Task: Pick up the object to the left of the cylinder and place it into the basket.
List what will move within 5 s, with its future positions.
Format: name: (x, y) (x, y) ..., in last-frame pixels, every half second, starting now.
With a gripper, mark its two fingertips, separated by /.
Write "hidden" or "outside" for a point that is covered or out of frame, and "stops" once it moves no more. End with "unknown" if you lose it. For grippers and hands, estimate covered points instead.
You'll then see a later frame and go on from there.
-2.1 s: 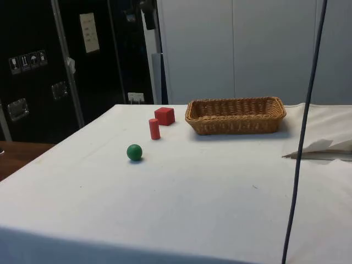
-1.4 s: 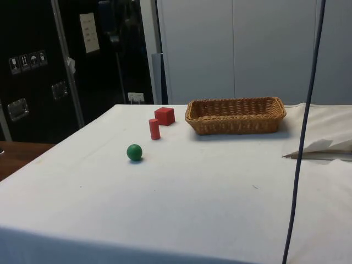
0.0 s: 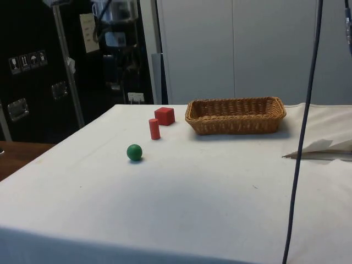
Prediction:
green ball: (134, 152) (134, 152) (134, 152) (134, 152) (134, 152) (134, 152) (134, 152) (134, 152) (133, 152) (134, 138) (139, 125)
robot gripper: (117, 98)/(134, 86) (124, 111)/(138, 97) (127, 122)/(140, 107) (125, 133)/(139, 117) (123, 144)/(137, 128) (124, 156)/(138, 140) (127, 160)/(139, 145) (129, 159)/(138, 147) (131, 158)/(137, 150) (131, 145)/(137, 136) (137, 132)/(142, 124)

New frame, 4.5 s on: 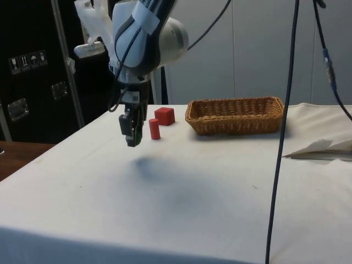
green ball: (134, 138) (139, 125) (144, 113) (153, 106) (167, 104) (183, 105) (199, 107) (217, 104) (227, 103) (228, 104) (225, 109)
robot gripper: (131, 145)/(137, 136) (137, 132)/(142, 124) (142, 119)/(147, 112) (151, 112)/(156, 105) (165, 109)/(169, 103) (182, 111)/(185, 104) (200, 112)/(201, 106) (217, 109)/(218, 103) (229, 108)/(229, 102) (228, 109)/(229, 103) (226, 111)/(228, 104)

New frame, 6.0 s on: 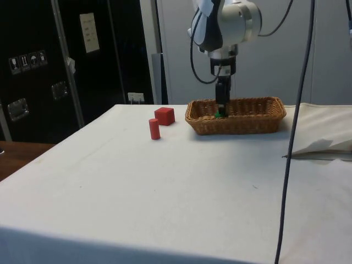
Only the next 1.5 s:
robot gripper: (222, 115)/(224, 104) (206, 104)/(210, 94) (190, 93)/(196, 84) (174, 82)/(181, 74)

